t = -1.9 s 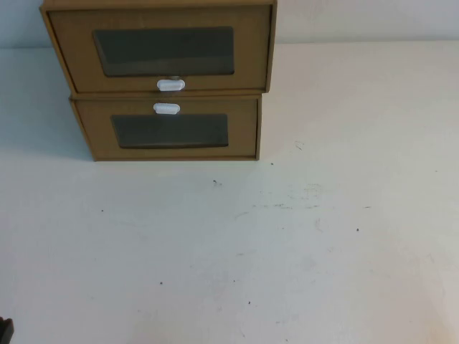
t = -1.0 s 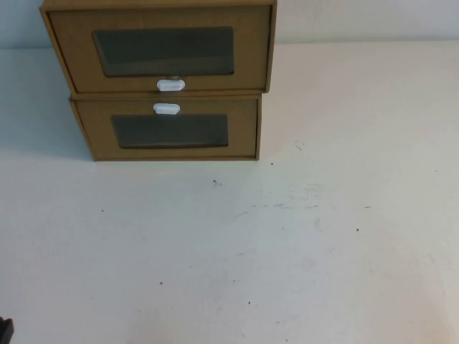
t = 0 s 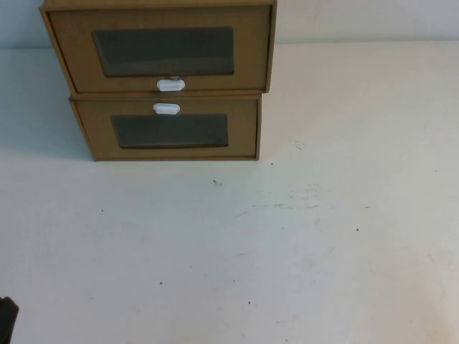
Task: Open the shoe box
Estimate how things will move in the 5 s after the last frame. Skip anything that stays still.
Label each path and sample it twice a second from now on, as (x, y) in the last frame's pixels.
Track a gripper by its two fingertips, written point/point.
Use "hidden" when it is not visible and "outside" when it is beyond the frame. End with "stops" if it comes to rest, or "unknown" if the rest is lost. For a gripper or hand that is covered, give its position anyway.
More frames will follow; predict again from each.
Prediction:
right gripper: outside outside outside outside outside outside outside outside outside (333, 160)/(331, 166) (233, 127)/(228, 146)

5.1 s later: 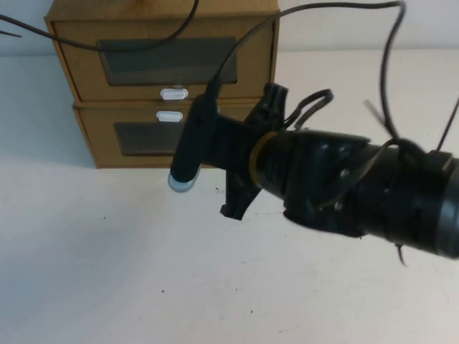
right gripper: (208, 118)/(203, 140) (178, 98)/(173, 121) (171, 81)/(168, 107) (177, 88)/(173, 110) (177, 93)/(174, 113) (179, 85)/(176, 105) (174, 89)/(171, 106) (172, 89)/(169, 106) (172, 87)/(170, 104) (171, 86)/(170, 102) (172, 87)/(171, 98)

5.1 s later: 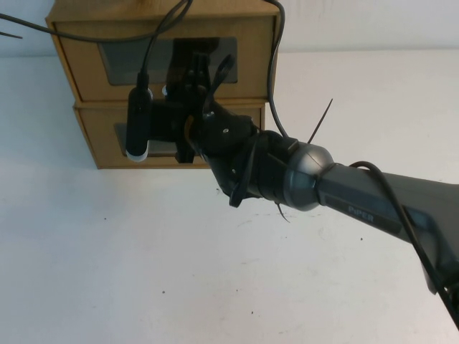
brown cardboard shoe box with handle below window: (165, 50) (166, 50) (170, 51) (171, 50) (171, 50) (172, 51) (172, 52) (172, 52) (173, 53) (179, 54) (179, 51)
right gripper: (172, 87)/(171, 97) (174, 89)/(172, 98) (177, 92)/(176, 100) (186, 113)/(184, 120) (179, 101)/(177, 116) (180, 96)/(178, 111) (181, 90)/(179, 105) (180, 89)/(179, 102) (182, 91)/(180, 101) (189, 104)/(188, 111) (192, 117)/(190, 126)

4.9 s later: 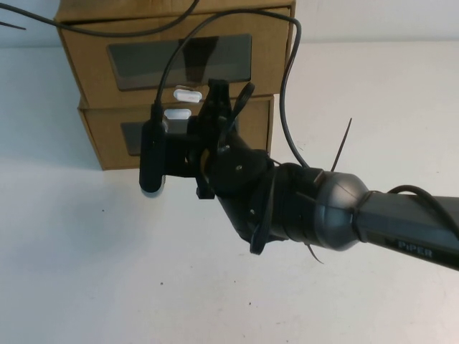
brown cardboard shoe box with handle below window: (179, 51) (179, 51) (179, 52) (179, 55) (179, 55) (179, 55) (179, 54) (180, 55) (185, 61) (195, 80) (208, 108)
right gripper: (191, 119)/(190, 126) (194, 108)/(191, 124) (197, 93)/(192, 116) (191, 99)/(187, 119) (183, 93)/(180, 112) (186, 95)/(185, 107) (189, 95)/(187, 104) (189, 97)/(187, 105) (196, 108)/(194, 117) (213, 145)/(211, 154) (232, 203)/(230, 212)

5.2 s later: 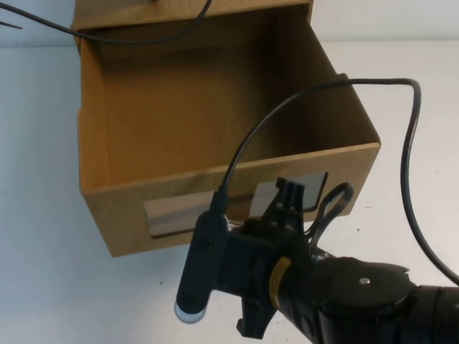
brown cardboard shoe box with handle below window: (213, 119) (207, 124) stops
left gripper: outside outside outside outside outside (6, 295)/(16, 297) (7, 297)/(17, 298) (10, 299)/(20, 301) (11, 299)/(21, 301) (11, 300)/(21, 302) (8, 304)/(16, 306)
right gripper: (240, 226)/(237, 235) (254, 216)/(246, 243) (341, 110)/(334, 137) outside outside outside outside outside outside outside outside

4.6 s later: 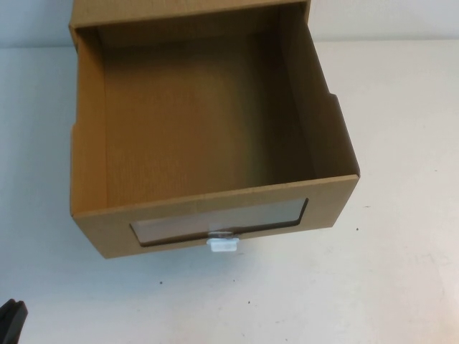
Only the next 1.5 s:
left gripper: (11, 300)/(22, 302) (7, 305)/(15, 307) (3, 311)/(8, 312) (0, 315)/(3, 316)

